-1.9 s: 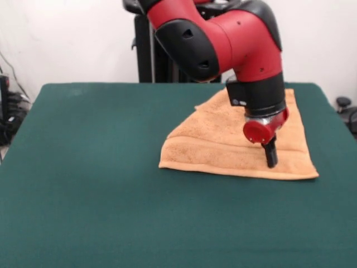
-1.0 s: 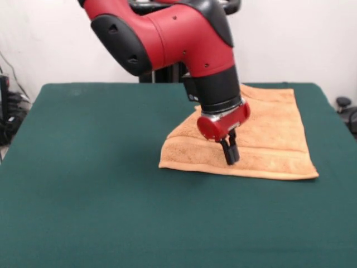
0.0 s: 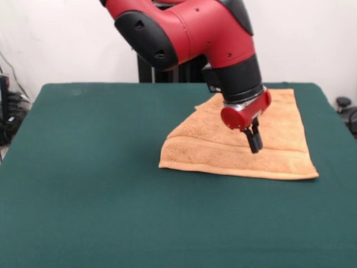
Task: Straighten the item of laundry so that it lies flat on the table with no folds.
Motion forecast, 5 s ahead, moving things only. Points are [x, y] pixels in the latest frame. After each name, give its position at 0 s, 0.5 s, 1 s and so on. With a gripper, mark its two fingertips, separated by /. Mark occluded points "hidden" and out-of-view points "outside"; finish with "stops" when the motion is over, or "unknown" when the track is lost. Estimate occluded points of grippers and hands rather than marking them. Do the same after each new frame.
orange towel: [245, 136] [245, 136] [245, 136] [245, 136] [245, 136] [246, 136] [247, 137] [248, 138] [250, 139] [257, 144] [262, 149]
gripper: [261, 148]/[261, 148] [280, 148]/[280, 148] [290, 149]/[290, 149] [295, 150]/[295, 150] [289, 160]/[289, 160] [288, 163]/[288, 163] [291, 165]/[291, 165] [293, 166]/[293, 166] [294, 167]/[294, 167] [306, 173]/[306, 173] [315, 181]/[315, 181]

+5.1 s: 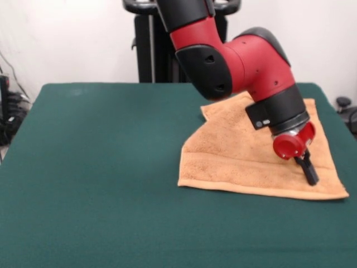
orange towel: [263, 150] [264, 150] [265, 151] [267, 153] [269, 155] [273, 159] [276, 161] stops
gripper: [316, 182]/[316, 182] [317, 184]/[317, 184] [319, 185]/[319, 185] [321, 187]/[321, 187] [325, 190]/[325, 190] [334, 195]/[334, 195] [340, 199]/[340, 199] [341, 201]/[341, 201] [344, 201]/[344, 201] [329, 204]/[329, 204] [323, 193]/[323, 193]

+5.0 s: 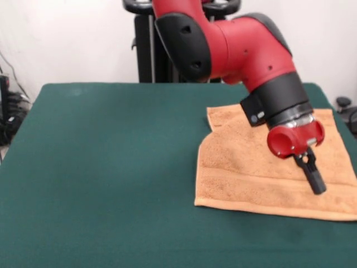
gripper: [323, 193]/[323, 193] [310, 171]/[310, 171] [250, 136]/[250, 136] [230, 104]/[230, 104] [250, 98]/[250, 98] [250, 91]/[250, 91] [233, 90]/[233, 90] [220, 94]/[220, 94] [214, 98]/[214, 98] [219, 101]/[219, 101] [227, 105]/[227, 105]

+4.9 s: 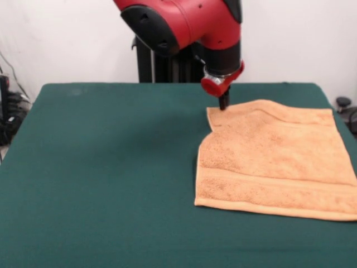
gripper: [227, 104]/[227, 104] [228, 108]/[228, 108] [225, 108]/[225, 108] [223, 110]/[223, 110] [226, 115]/[226, 115] [227, 118]/[227, 118] [227, 118]/[227, 118] [225, 118]/[225, 118] [224, 118]/[224, 118] [224, 118]/[224, 118] [218, 117]/[218, 117]

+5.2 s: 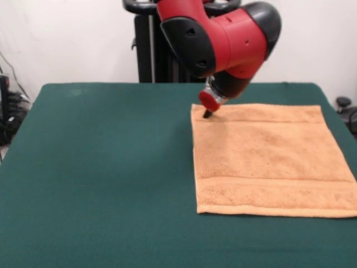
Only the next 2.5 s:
orange towel: [271, 162] [254, 151] stops
gripper: [208, 114]/[208, 114] [185, 108]/[185, 108] [185, 110]/[185, 110] [187, 112]/[187, 112] [191, 101]/[191, 101] [205, 95]/[205, 95]

